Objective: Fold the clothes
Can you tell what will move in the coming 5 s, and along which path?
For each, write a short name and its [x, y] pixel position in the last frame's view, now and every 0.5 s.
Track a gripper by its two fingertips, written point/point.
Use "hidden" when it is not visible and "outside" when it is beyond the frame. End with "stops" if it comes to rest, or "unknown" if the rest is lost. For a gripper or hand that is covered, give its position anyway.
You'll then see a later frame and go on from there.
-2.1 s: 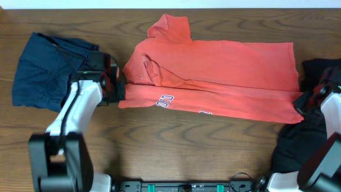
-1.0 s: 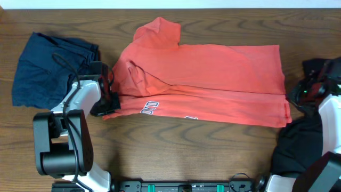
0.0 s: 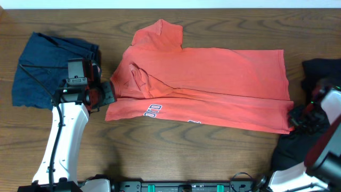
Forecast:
robot's left gripper: [101, 96]/[115, 92] [129, 85]/[141, 85] [153, 96]/[156, 96] [161, 73]/[161, 73] [175, 73]/[176, 73] [172, 77]/[180, 78] [157, 77]/[167, 78] [144, 74]/[146, 75] [134, 69]/[143, 69] [128, 100]/[139, 100] [120, 115]/[130, 115]
robot's right gripper: [291, 127]/[295, 131] [273, 87]/[281, 93] [270, 87]/[278, 92] [271, 88]/[279, 93] [272, 87]/[280, 93] [272, 87]/[280, 92] [272, 85]/[281, 91] [273, 85]/[281, 91] [274, 86]/[283, 92] [269, 109]/[280, 118] [265, 119]/[277, 129]

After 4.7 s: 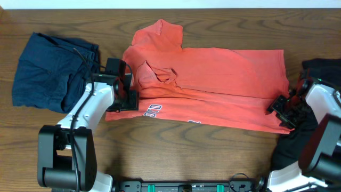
red t-shirt: [199, 83] [191, 86] [182, 89] stops
robot's left gripper: [124, 106]/[138, 106] [120, 117]/[121, 116] [104, 128]/[107, 126] [93, 120]/[108, 113] [92, 114]/[106, 107] stops
robot's right gripper: [267, 114]/[279, 124] [265, 120]/[276, 128] [261, 105]/[272, 114] [265, 105]/[266, 106] [263, 101]/[270, 108] [263, 100]/[269, 107] [261, 103]/[267, 110] [262, 103]/[266, 108] [262, 103]/[263, 104] [267, 100]/[267, 101] [267, 95]/[267, 95]

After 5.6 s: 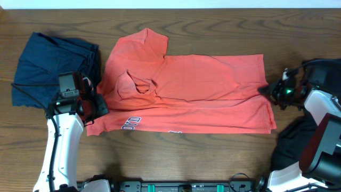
robot's left gripper: [97, 110]/[107, 105] [115, 105]/[119, 104] [134, 106]/[138, 107] [145, 112]/[149, 113] [146, 113]/[149, 114] [154, 109]/[156, 109] [139, 65]/[148, 66] [133, 41]/[146, 43] [136, 42]/[148, 44] [141, 45]/[141, 45] [135, 27]/[136, 27]
robot's right gripper: [256, 92]/[257, 93] [232, 104]/[232, 105] [223, 91]/[223, 91] [218, 113]/[218, 113] [219, 88]/[219, 88] [227, 92]/[229, 92] [236, 78]/[242, 79] [240, 59]/[252, 61] [240, 64]/[252, 66] [240, 64]/[251, 66] [252, 59]/[264, 61]

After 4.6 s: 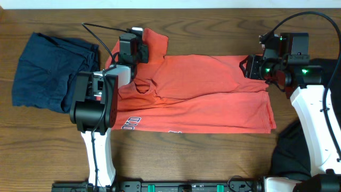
red t-shirt: [180, 90] [180, 90] [180, 90] [180, 90] [181, 91] [181, 92] [182, 93] [182, 94] [183, 94] [183, 96] [184, 97]
robot's left gripper: [141, 45]/[141, 45] [135, 28]/[136, 28] [136, 37]/[144, 37] [141, 42]/[143, 42] [140, 37]/[141, 37] [137, 43]/[137, 43] [125, 51]/[125, 51] [123, 55]/[124, 55] [120, 55]/[121, 55] [118, 61]/[118, 61] [115, 79]/[115, 79]
robot's right gripper: [241, 64]/[252, 66] [254, 57]/[267, 59] [239, 76]/[251, 79] [237, 77]/[250, 81] [237, 76]/[250, 79] [242, 65]/[256, 68] [268, 51]/[282, 55] [253, 61]/[265, 65] [253, 57]/[261, 60] [256, 62]/[256, 62] [262, 59]/[262, 59]

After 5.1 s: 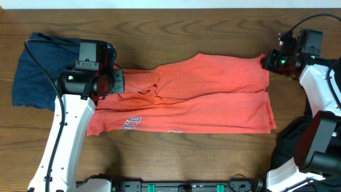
red t-shirt: [184, 98] [182, 103] [180, 109] [183, 106] [182, 107] [180, 109] stops
robot's left gripper: [115, 80]/[115, 80] [109, 103]/[109, 103] [99, 110]/[100, 110] [90, 84]/[91, 83] [90, 103]/[90, 103] [86, 112]/[87, 112] [83, 112]/[96, 109] [100, 124]/[112, 121] [118, 134]/[126, 131] [121, 134]/[122, 134] [125, 133]/[126, 133]
robot's right gripper: [261, 62]/[261, 62] [264, 87]/[264, 87] [270, 101]/[270, 101] [262, 59]/[262, 59] [257, 78]/[257, 78] [274, 101]/[276, 102] [269, 92]/[277, 96] [248, 83]/[256, 85] stops

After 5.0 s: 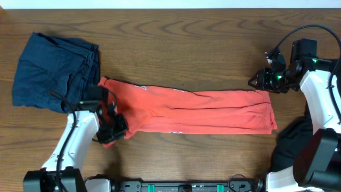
robot's left gripper: [125, 133]/[126, 133] [135, 101]/[136, 101] [134, 99]/[149, 98] [128, 100]/[138, 100] [114, 103]/[128, 102] [121, 104]/[125, 104] [118, 99]/[125, 98] [119, 110]/[120, 110] [113, 105]/[121, 105] [118, 101]/[127, 100] [122, 105]/[122, 105]

